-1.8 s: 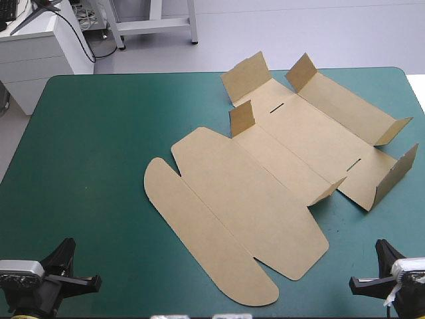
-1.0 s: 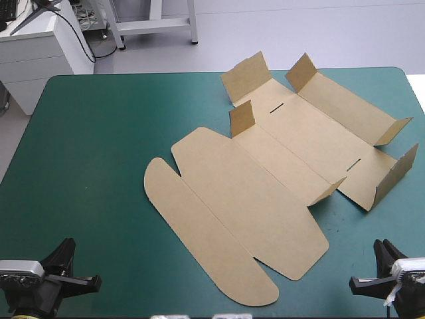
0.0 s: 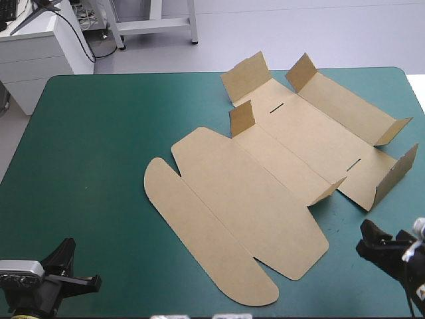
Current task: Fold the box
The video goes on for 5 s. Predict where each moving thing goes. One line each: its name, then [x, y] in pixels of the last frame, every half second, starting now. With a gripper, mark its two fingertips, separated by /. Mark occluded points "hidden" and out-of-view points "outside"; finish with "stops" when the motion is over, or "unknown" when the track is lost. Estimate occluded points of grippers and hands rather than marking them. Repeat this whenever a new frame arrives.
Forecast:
brown cardboard box: [279, 171] [279, 171] [279, 171] [271, 168] [263, 172] [251, 198] [227, 204] [208, 209] [212, 207] [216, 206] [216, 206]
right gripper: [366, 221]/[402, 231] [333, 184]/[355, 185] [320, 175]/[345, 190] [321, 173]/[335, 180] [319, 169]/[324, 170] [304, 160]/[308, 159] [264, 152]/[268, 150] [223, 149]/[225, 145] [221, 149]/[222, 143] [221, 148]/[223, 138] [241, 134]/[252, 124]

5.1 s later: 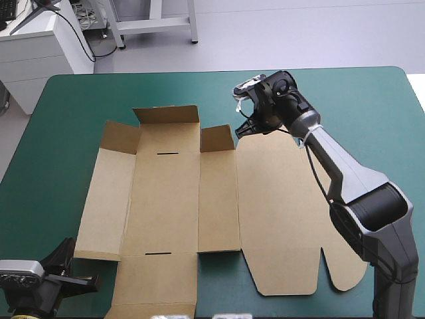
left gripper: [67, 239]/[72, 239] [49, 238]/[89, 237] [39, 208]/[82, 206] [54, 194]/[86, 188] [70, 193]/[92, 185] [87, 208]/[102, 201] [101, 220]/[112, 215] [107, 222]/[118, 218] [107, 220]/[111, 218] [105, 198]/[109, 196] [131, 176]/[135, 173]
right gripper: [249, 130]/[266, 123] [300, 171]/[328, 160] [328, 207]/[363, 199] [327, 208]/[363, 200] [329, 214]/[366, 206] [335, 227]/[372, 220] [340, 237]/[377, 230] [340, 240]/[378, 232] [339, 241]/[376, 234] [338, 243]/[375, 235] [337, 247]/[374, 237]

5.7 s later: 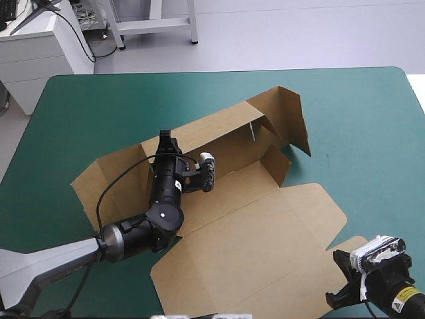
brown cardboard box: [227, 206] [226, 217] [224, 226] stops
left gripper: [168, 146]/[172, 142] [173, 156]/[179, 152] [178, 163]/[184, 159] [186, 160]/[191, 157] [193, 155]/[198, 152] stops
right gripper: [335, 252]/[371, 241] [335, 252]/[371, 241] [335, 252]/[371, 241] [335, 252]/[371, 241] [335, 252]/[371, 241] [335, 251]/[371, 241] [322, 242]/[350, 235] [331, 190]/[340, 181] [333, 133]/[337, 123] [326, 133]/[331, 128] [322, 143]/[326, 142]

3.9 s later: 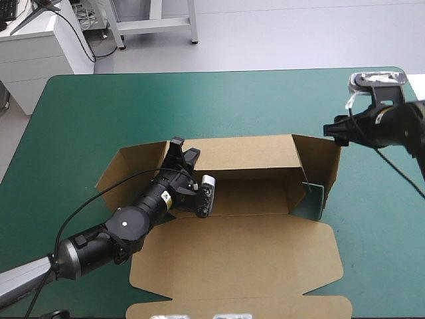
brown cardboard box: [226, 228] [226, 228] [226, 228] [226, 228] [226, 229] [226, 229] [224, 229] [222, 229] [222, 228] [228, 223] [236, 211]
left gripper: [193, 152]/[198, 149] [193, 152]/[198, 149] [193, 152]/[198, 149] [193, 152]/[198, 149] [193, 152]/[198, 149] [193, 152]/[198, 149] [192, 152]/[197, 149] [190, 151]/[194, 148] [196, 162]/[201, 150] [206, 176]/[207, 145] [203, 181]/[206, 153]
right gripper: [334, 133]/[339, 122] [327, 133]/[332, 127] [322, 138]/[326, 137] [317, 166]/[321, 167] [302, 191]/[305, 189] [289, 193]/[291, 189] [273, 189]/[277, 185] [274, 181]/[286, 175] [277, 178]/[285, 173] [280, 169]/[287, 165] [284, 146]/[290, 143]

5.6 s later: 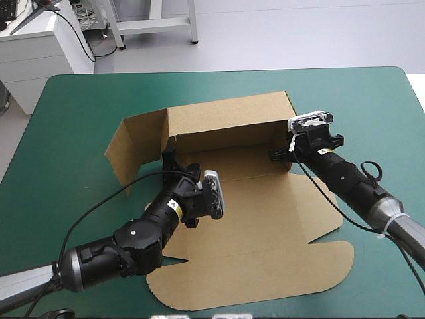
brown cardboard box: [231, 201] [232, 200] [229, 208] [229, 214] [228, 221] [230, 223] stops
left gripper: [192, 193]/[197, 165] [96, 131]/[104, 111] [71, 161]/[79, 148] [70, 160]/[78, 146] [70, 159]/[77, 145] [72, 159]/[78, 145] [75, 159]/[81, 146] stops
right gripper: [282, 135]/[288, 133] [281, 135]/[287, 133] [278, 140]/[284, 137] [286, 149]/[292, 148] [294, 159]/[300, 159] [294, 161]/[300, 161] [288, 158]/[294, 157] [279, 149]/[305, 149] [287, 138]/[321, 138] [288, 147]/[323, 147] [286, 159]/[322, 161]

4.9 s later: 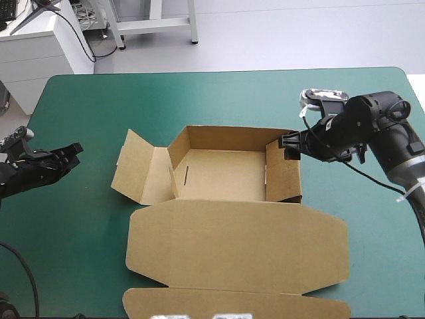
brown cardboard box: [232, 222] [232, 222] [232, 223] [233, 209] [232, 191] [229, 193] [232, 188] [236, 186] stops
left gripper: [78, 160]/[82, 147] [78, 160]/[82, 146] [81, 159]/[83, 146] [81, 158]/[83, 145] [80, 159]/[82, 146] [86, 165]/[88, 153] [112, 165]/[113, 155] [138, 154]/[138, 148] [150, 140]/[150, 135] [157, 142]/[156, 136] [163, 142]/[161, 136]
right gripper: [288, 158]/[323, 158] [280, 167]/[315, 170] [284, 177]/[306, 179] [302, 161]/[309, 160] [311, 136]/[319, 135] [307, 137]/[314, 137] [296, 130]/[303, 129] [291, 126]/[299, 125] [290, 124]/[298, 123] stops

